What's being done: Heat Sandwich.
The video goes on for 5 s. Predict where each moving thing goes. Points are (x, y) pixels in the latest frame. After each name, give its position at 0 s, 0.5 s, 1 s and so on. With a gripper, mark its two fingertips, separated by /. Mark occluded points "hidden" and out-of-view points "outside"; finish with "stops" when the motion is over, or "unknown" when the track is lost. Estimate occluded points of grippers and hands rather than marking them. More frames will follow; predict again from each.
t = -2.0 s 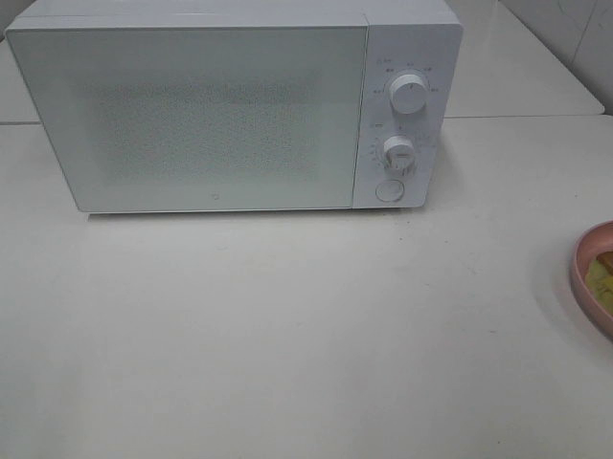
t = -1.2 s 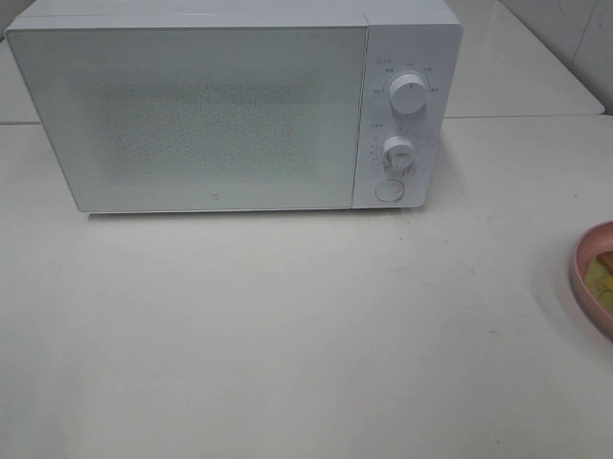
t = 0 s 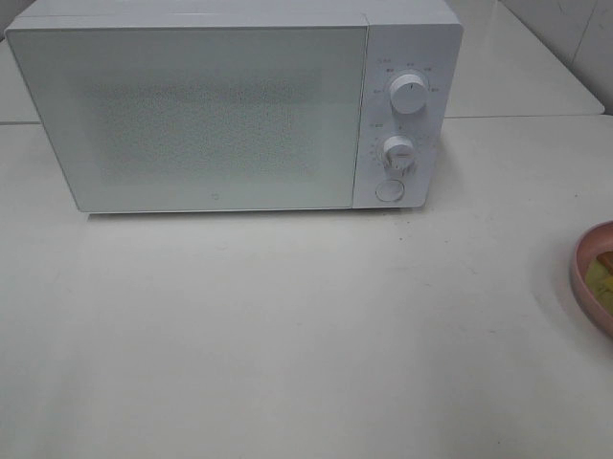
black robot gripper: outside (599, 120)/(608, 120) (560, 137)/(569, 137) (516, 155)/(525, 156) (450, 182)/(458, 183) (426, 188)/(433, 192) (431, 182)/(435, 188) (436, 176)/(438, 184) (434, 180)/(435, 189) (429, 192)/(429, 200) (418, 200)/(418, 208)

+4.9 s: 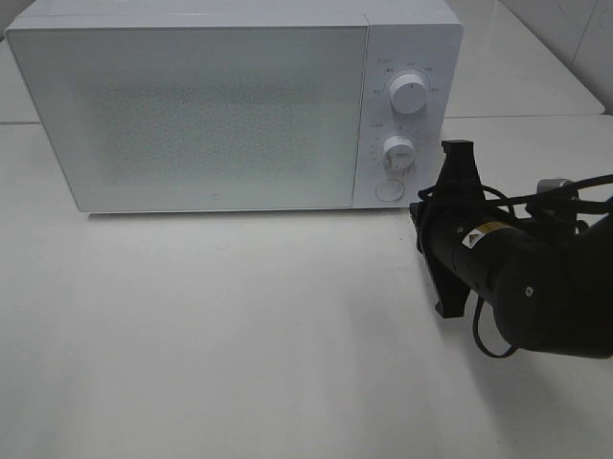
white microwave door: (198, 119) (198, 119) (198, 119) (198, 119) (195, 137) (154, 185) (128, 209) (117, 218) stops
black robot gripper: (424, 201)/(424, 208) (391, 197)/(391, 205) (391, 189)/(391, 197) (392, 188)/(392, 195) (386, 187)/(386, 194) (385, 186)/(385, 194) (386, 186)/(386, 194) (388, 188)/(388, 196) (400, 207)/(401, 214) (414, 245)/(419, 251) (429, 283)/(438, 287)

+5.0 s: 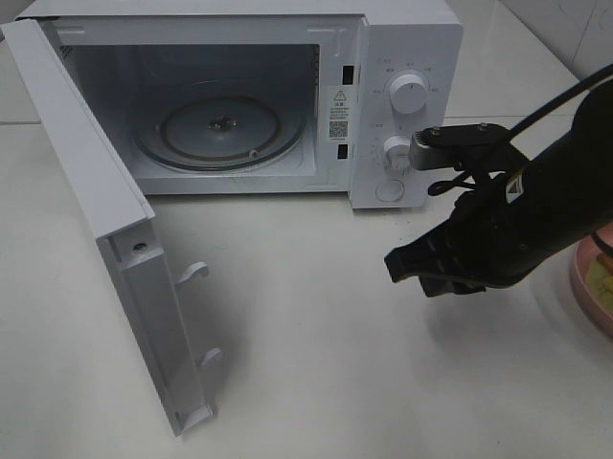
black robot gripper: (429, 283)/(438, 287) (484, 284)/(497, 275) (539, 285)/(557, 263) (589, 293)/(600, 261) (583, 310)/(607, 275) (565, 322)/(602, 286) (563, 329)/(599, 291) (569, 332)/(601, 296) (590, 331)/(608, 303) (602, 319)/(611, 296) (611, 305)/(611, 286)

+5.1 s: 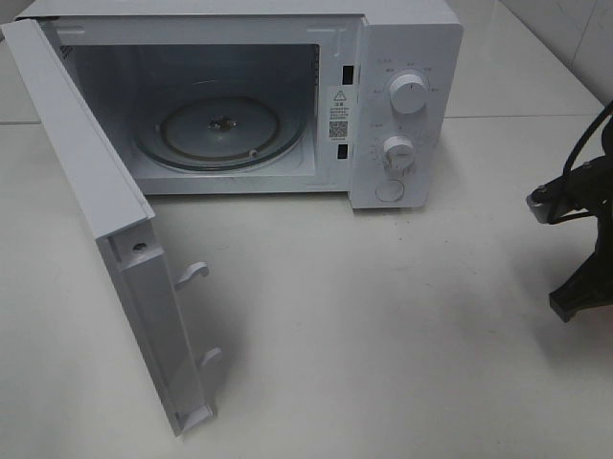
pink plate: hidden hidden hidden (590, 258) (546, 258) (490, 255) (447, 253) (409, 246) (372, 239) (367, 228) (326, 207)
sandwich: hidden hidden hidden (599, 252) (554, 251) (494, 253) (449, 252) (410, 245) (372, 237) (374, 226) (327, 203)
black robot gripper: (611, 302)/(611, 284) (611, 293)/(611, 274) (609, 294)/(611, 274) (601, 290)/(605, 269) (573, 289)/(579, 268) (537, 291)/(542, 267) (503, 287)/(506, 265) (472, 280)/(477, 259) (442, 273)/(447, 252) (442, 259)/(447, 240) (386, 237)/(392, 219)

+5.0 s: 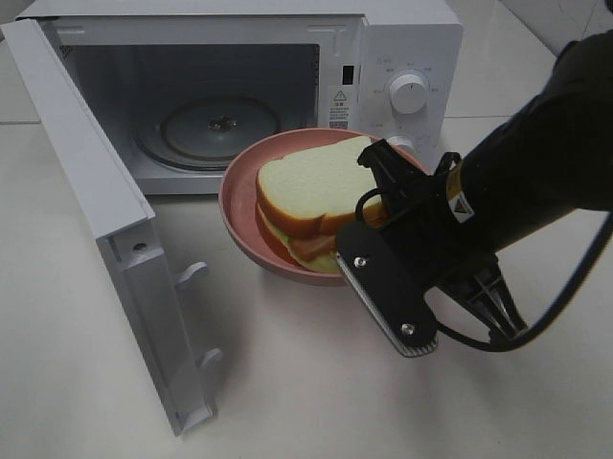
pink plate: (326, 207) (284, 185) (249, 167) (231, 153) (230, 142) (230, 133) (233, 131) stops
sandwich: (327, 203) (286, 181) (250, 164) (232, 151) (229, 139) (235, 129) (236, 126) (237, 124) stops
black robot gripper: (386, 237)/(392, 219) (336, 211)/(341, 194) (294, 190)/(298, 174) (271, 175)/(275, 160) (259, 164)/(262, 150) (254, 156)/(257, 142) (256, 154)/(259, 139) (259, 152)/(261, 137) (260, 157)/(262, 130) (260, 165)/(262, 123) (276, 177)/(278, 122)

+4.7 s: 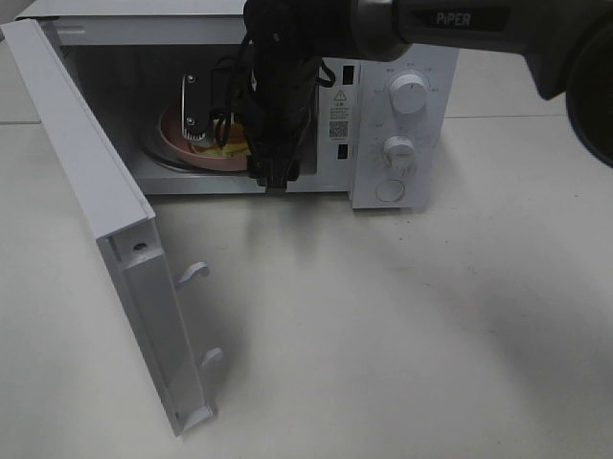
black robot gripper: (261, 168)/(262, 120) (287, 183)/(288, 123) (316, 200)/(317, 131) (350, 212)/(354, 142) (411, 237)/(435, 164) (488, 273)/(543, 194) (611, 327)/(611, 253) outside outside outside outside

